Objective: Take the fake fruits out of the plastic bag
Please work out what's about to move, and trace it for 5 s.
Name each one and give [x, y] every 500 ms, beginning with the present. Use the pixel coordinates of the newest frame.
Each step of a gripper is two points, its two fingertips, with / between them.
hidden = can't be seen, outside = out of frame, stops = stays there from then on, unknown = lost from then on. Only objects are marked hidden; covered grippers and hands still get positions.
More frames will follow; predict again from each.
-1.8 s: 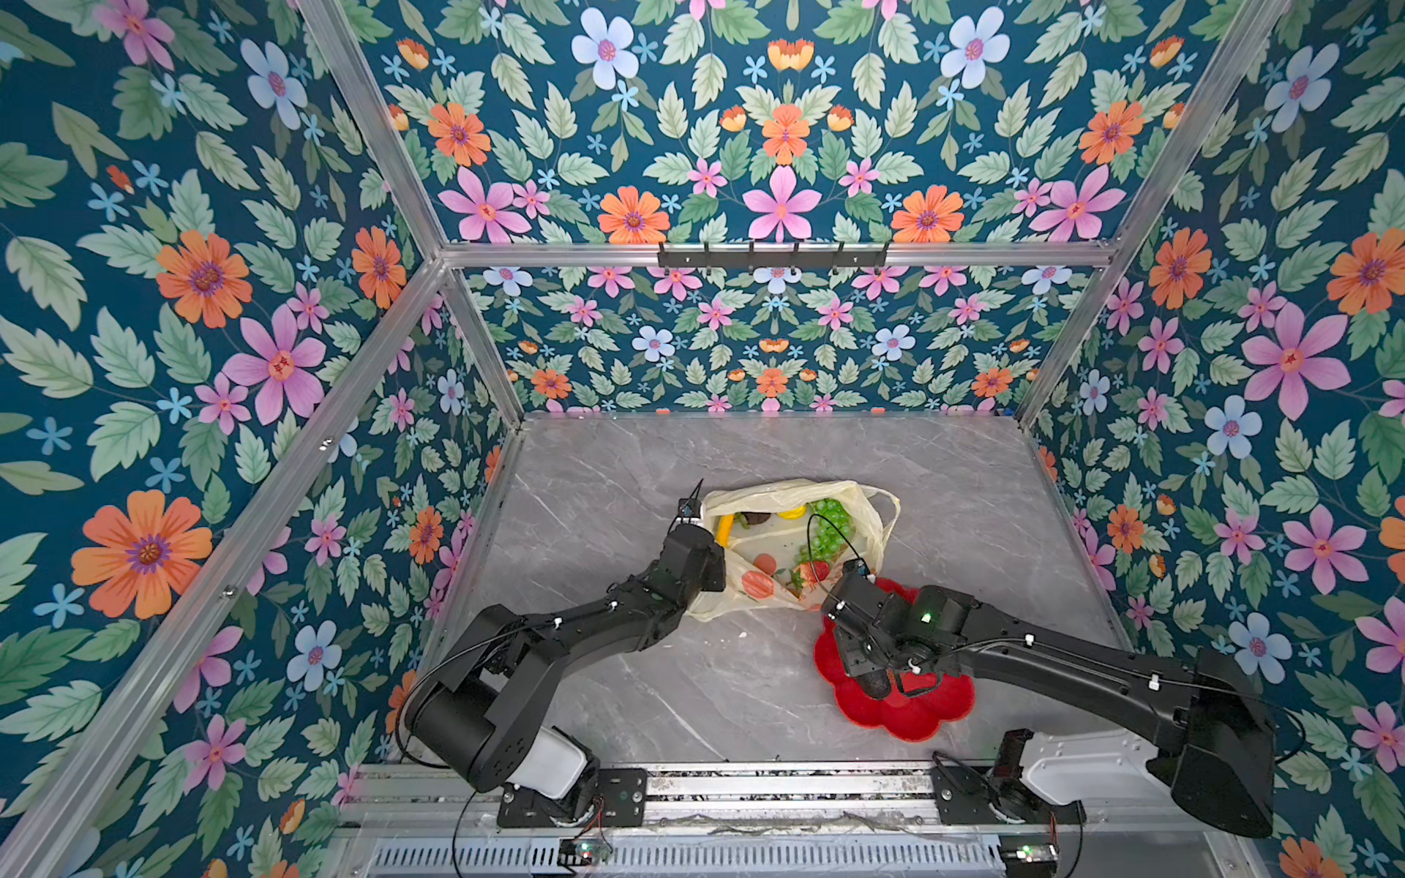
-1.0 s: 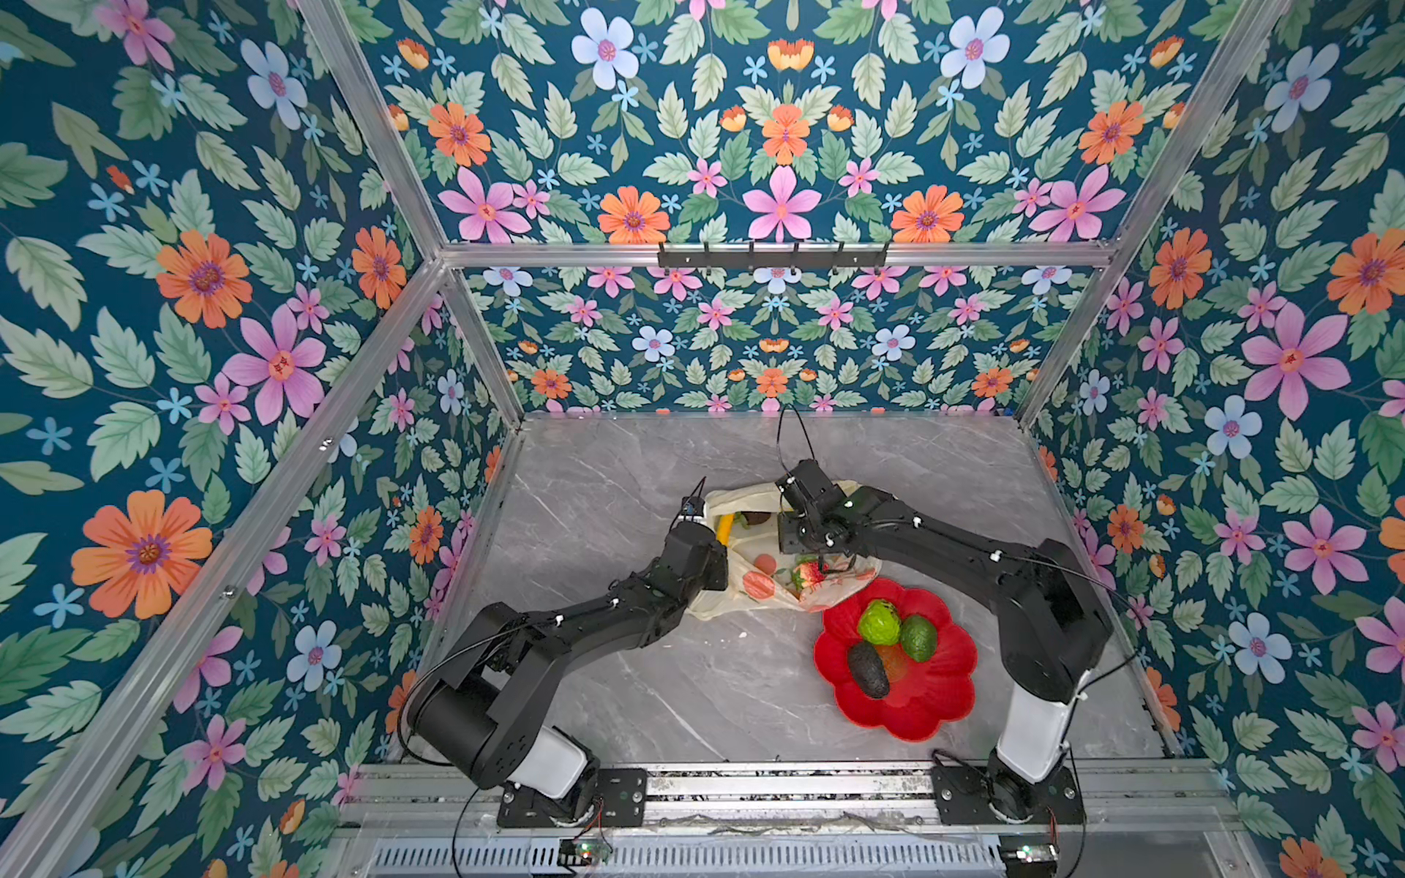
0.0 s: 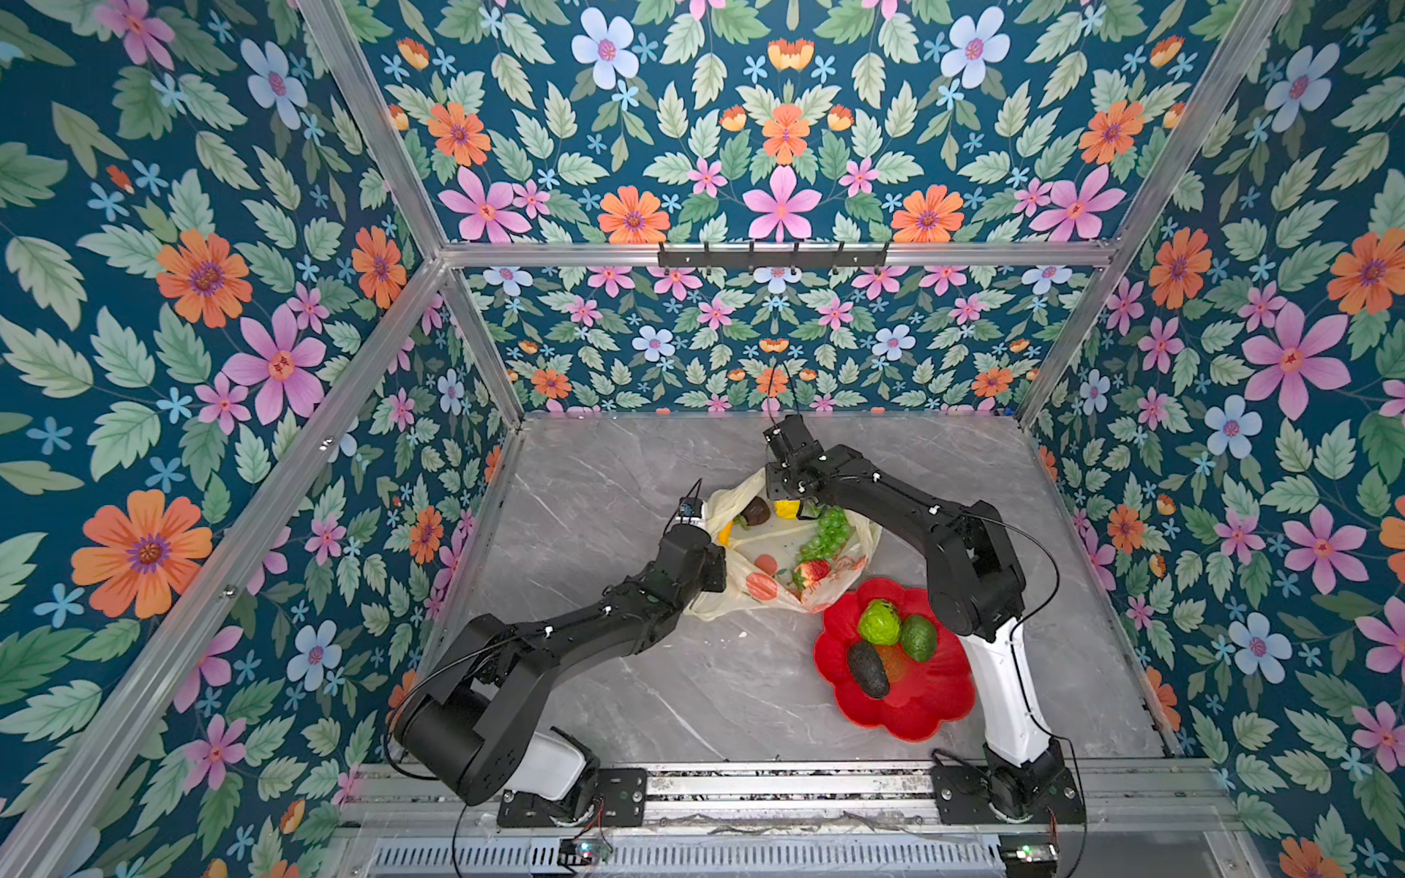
yellow lemon: [786, 507] [786, 509] [786, 514] [786, 517] [788, 520] [793, 529] [799, 542] hidden hidden [902, 643] [899, 642]
robot's right gripper: [776, 481]/[805, 479] [773, 486]/[799, 483] [772, 501]/[806, 496] [770, 503]/[805, 498] [768, 506]/[799, 502] [775, 511]/[803, 507] [785, 534]/[813, 530] [817, 597]/[848, 594] [867, 636]/[899, 640] [892, 649]/[923, 653] [882, 645]/[912, 644]

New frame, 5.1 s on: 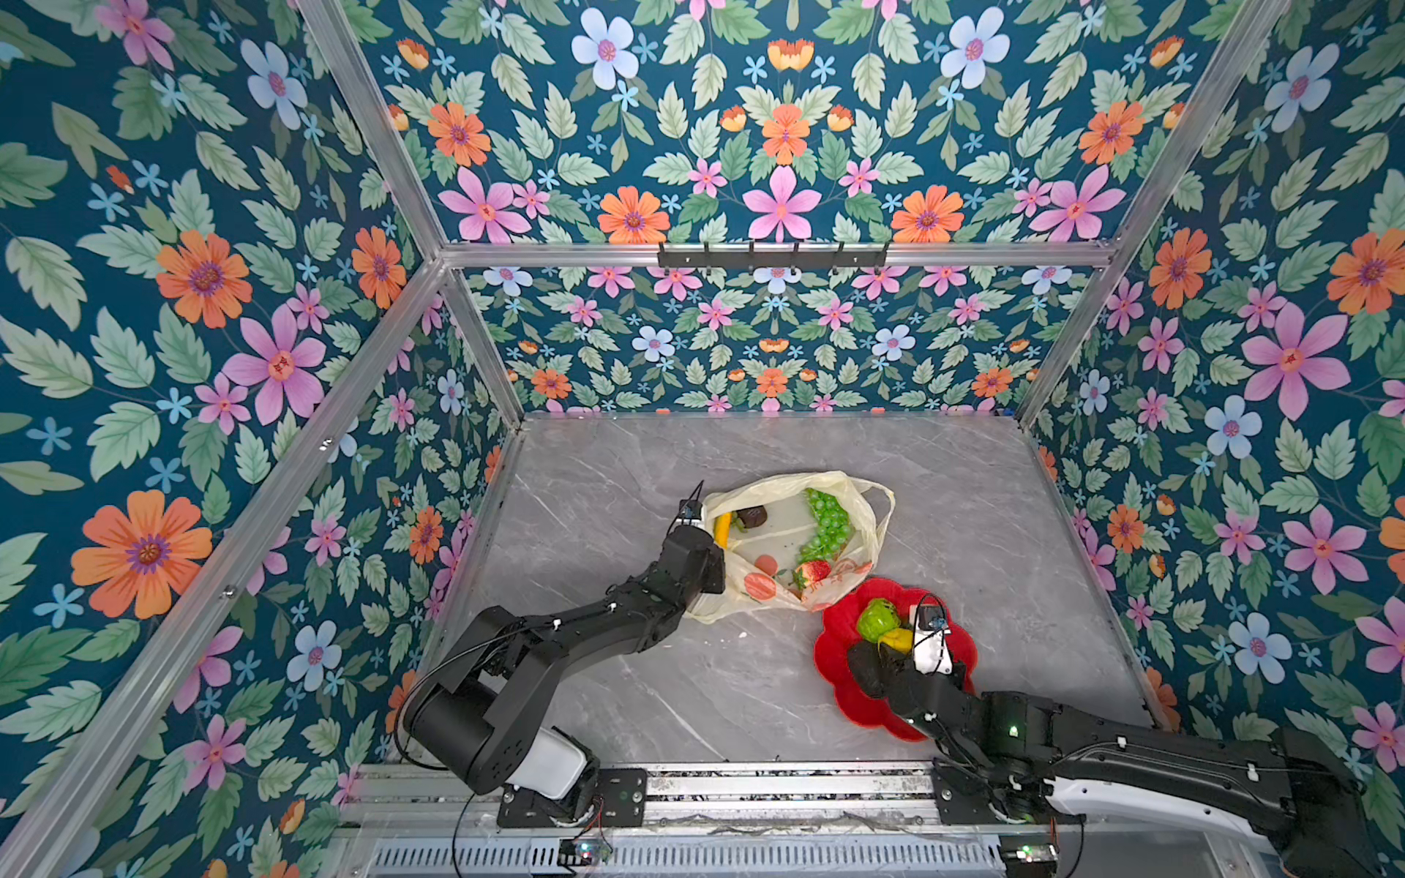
yellow lemon: [898, 641] [893, 650] [890, 653] hidden [896, 690] stops
robot's right gripper: [882, 650]/[912, 647] [870, 656]/[897, 648] [863, 653]/[900, 645] [871, 651]/[916, 646] [878, 641]/[922, 642] [843, 599]/[887, 598] [779, 561]/[813, 555] [737, 548]/[761, 540] [724, 521]/[747, 511] [729, 515]/[752, 504] [741, 516]/[770, 502]

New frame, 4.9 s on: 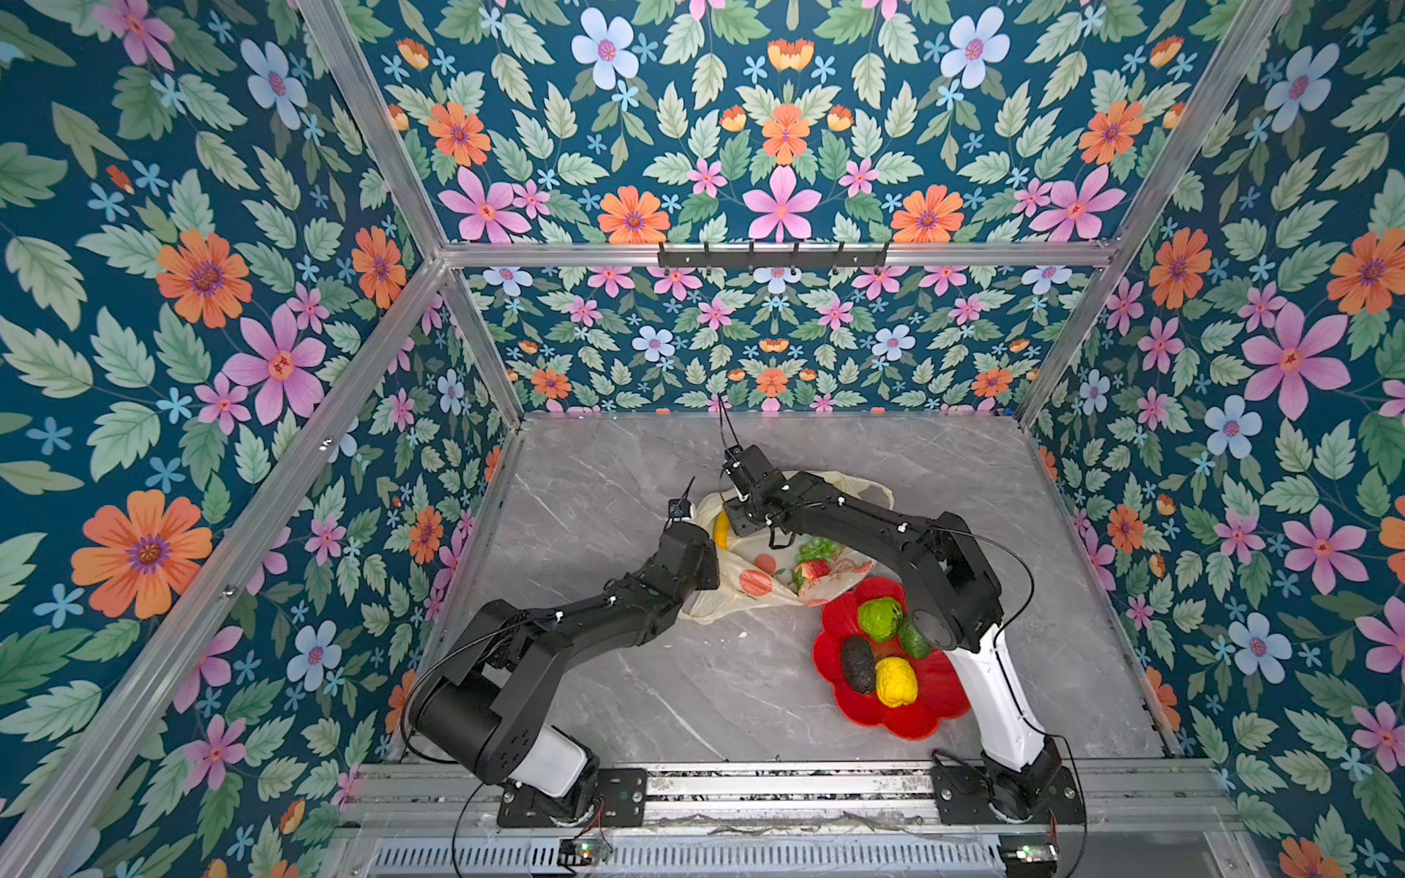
dark purple mangosteen: hidden hidden hidden hidden hidden hidden hidden [907, 639] [916, 659] [927, 682] [929, 686]
robot's right gripper: [736, 514]/[763, 501] [753, 512]/[785, 501] [754, 511]/[788, 504] [754, 511]/[783, 504] [761, 512]/[784, 506] [766, 528]/[789, 520] [802, 560]/[825, 550] [859, 618]/[885, 609] [901, 662]/[930, 656] [913, 685]/[943, 679] [916, 690]/[948, 684]

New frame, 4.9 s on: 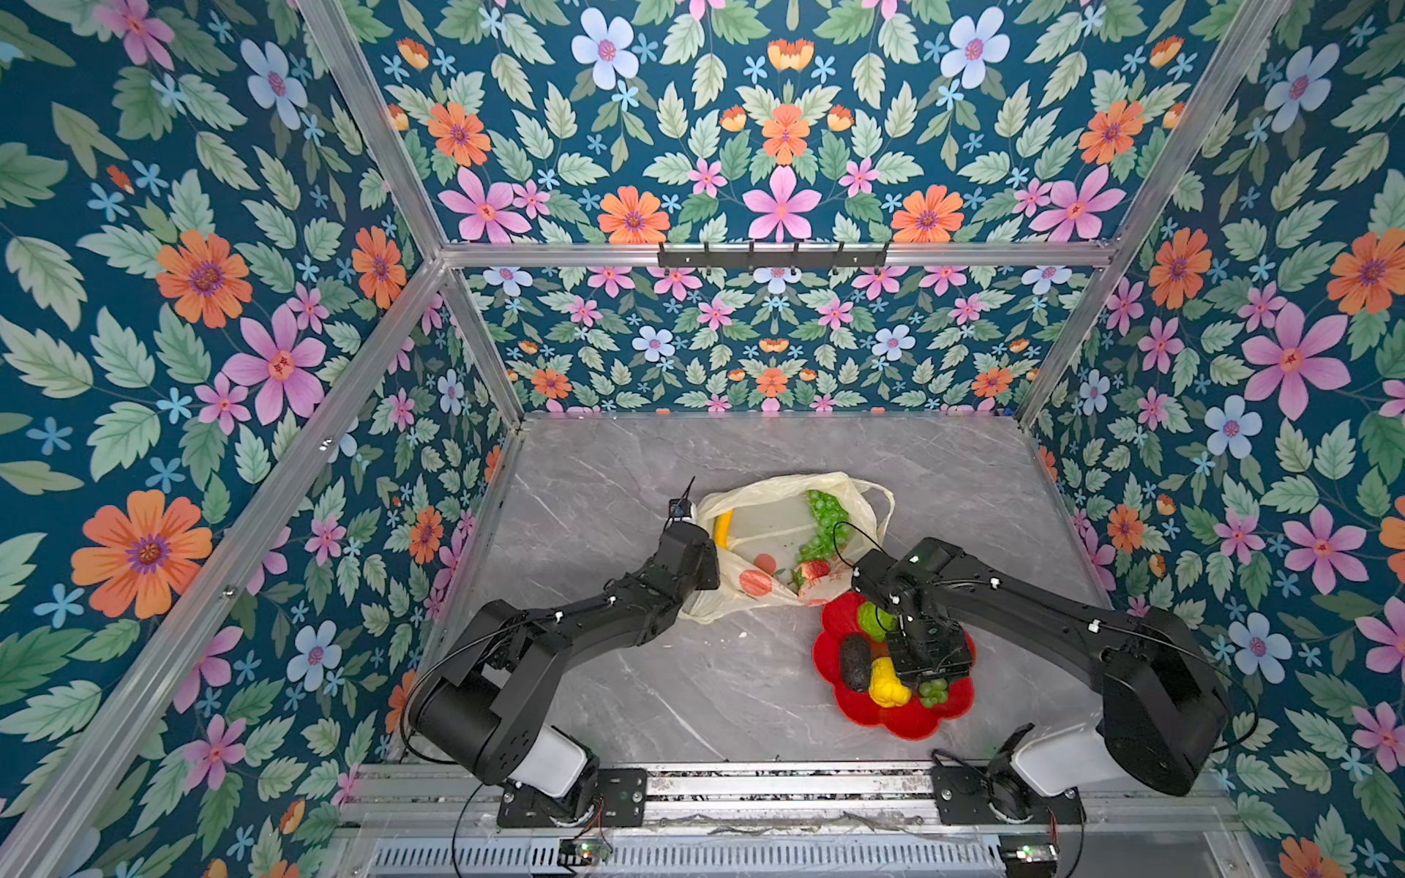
robot's right gripper: [917, 689]/[947, 684] [912, 696]/[947, 689] [909, 694]/[947, 687] [897, 646]/[932, 640] [817, 580]/[843, 577] [777, 573]/[798, 571] [783, 582]/[802, 580] [773, 609]/[789, 605] [780, 573]/[796, 571] [793, 558]/[811, 555] [787, 558]/[804, 554]

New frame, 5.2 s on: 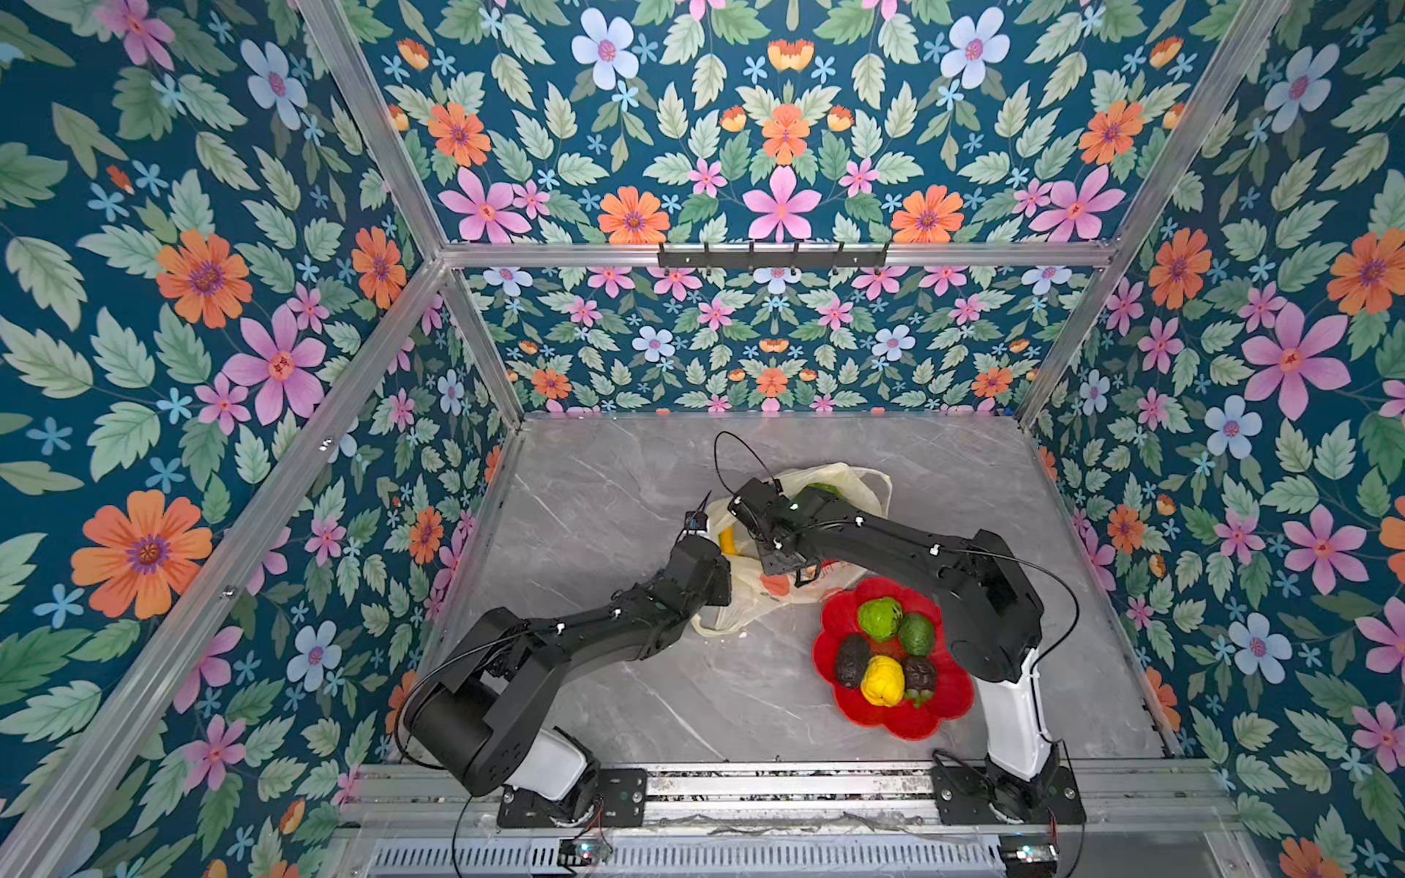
robot's right gripper: [784, 556]/[801, 551] [782, 559]/[796, 550] [790, 559]/[801, 550] [793, 557]/[803, 548] [794, 557]/[804, 547] [799, 564]/[811, 551] [799, 568]/[816, 550] [813, 567]/[837, 546] [825, 560]/[855, 542] [833, 560]/[864, 547] [839, 557]/[861, 549]

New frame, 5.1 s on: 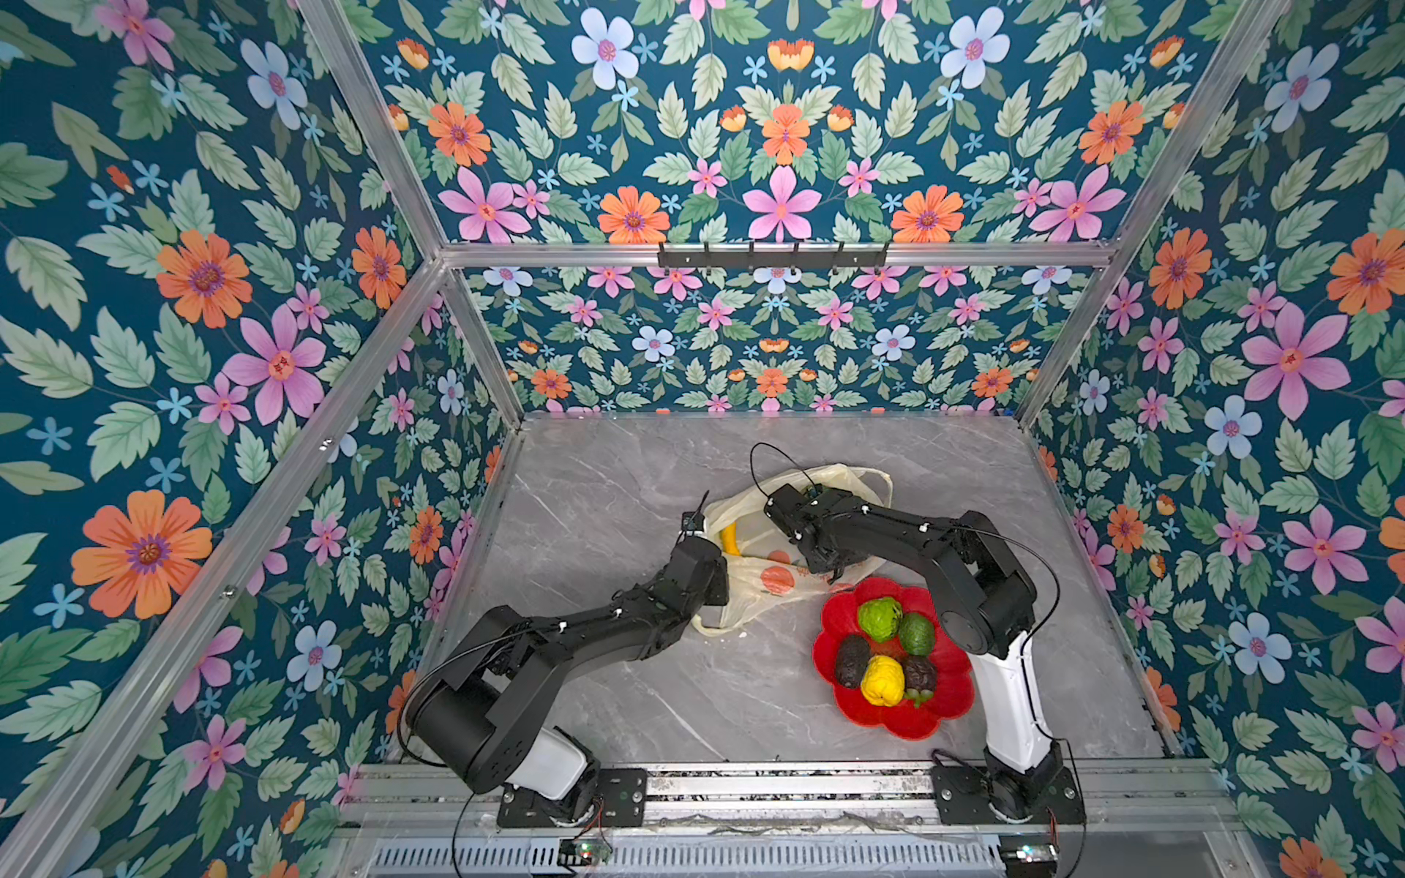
robot's right gripper: [838, 556]/[859, 548] [819, 545]/[840, 537] [823, 545]/[847, 537] [866, 592]/[892, 586] [876, 630]/[902, 626] [879, 650]/[904, 648] [878, 652]/[910, 650] [872, 634]/[915, 631] [848, 596]/[882, 593] [757, 547]/[783, 544] [723, 541]/[746, 538]

